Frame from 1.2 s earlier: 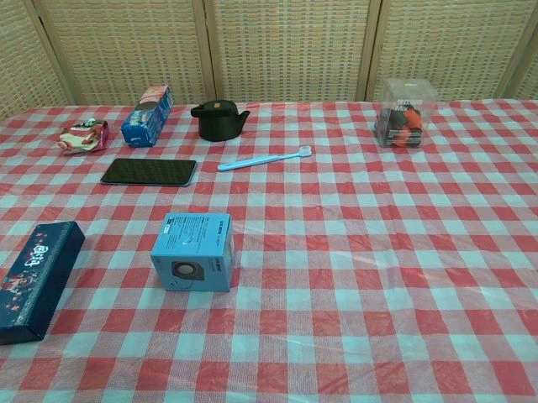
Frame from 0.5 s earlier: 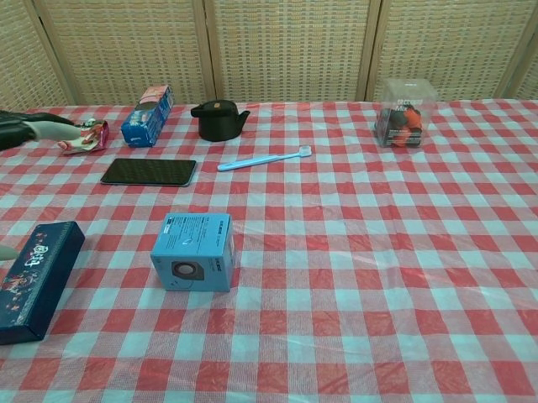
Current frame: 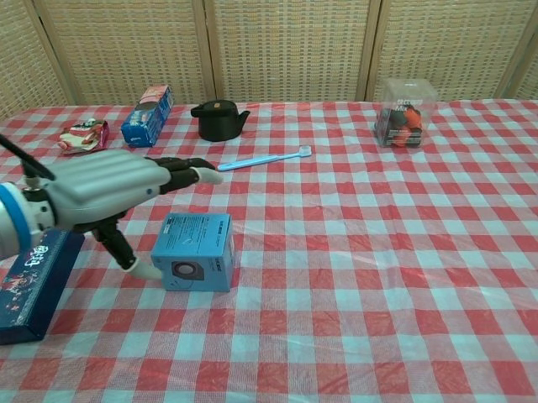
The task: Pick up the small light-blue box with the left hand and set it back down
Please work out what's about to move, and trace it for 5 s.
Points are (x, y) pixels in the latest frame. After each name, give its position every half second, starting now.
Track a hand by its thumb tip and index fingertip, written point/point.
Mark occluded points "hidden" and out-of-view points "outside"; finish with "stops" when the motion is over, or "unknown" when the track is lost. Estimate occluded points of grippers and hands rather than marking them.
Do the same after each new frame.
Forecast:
small light-blue box: (194, 251) (194, 249) (207, 223) (228, 185) (237, 201) (218, 235) (202, 251) (200, 255) (200, 255) (203, 244) (208, 225)
left robot hand: (161, 275)/(222, 180) (199, 274)/(237, 209) (219, 247)/(238, 197) (238, 193)/(246, 150) (244, 201)/(249, 163) (219, 248)/(239, 178) (165, 257)/(207, 156) (152, 273)/(221, 175) (184, 290)/(267, 205) (204, 278)/(269, 210) (213, 257)/(242, 207)

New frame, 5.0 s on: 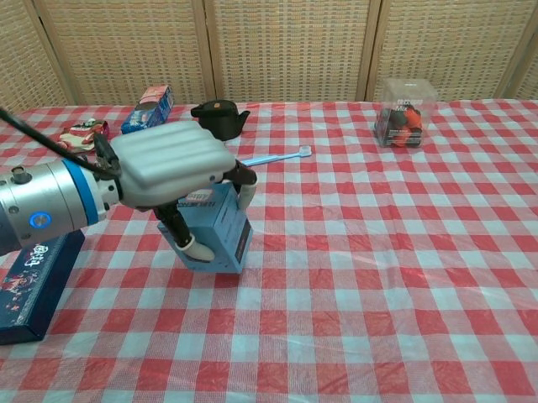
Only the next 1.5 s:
small light-blue box: (208, 225) (214, 203) (229, 228) (212, 235)
left robot hand: (213, 257)/(242, 207) (221, 204)/(227, 168) (224, 236)/(236, 184) (174, 192)/(197, 80)

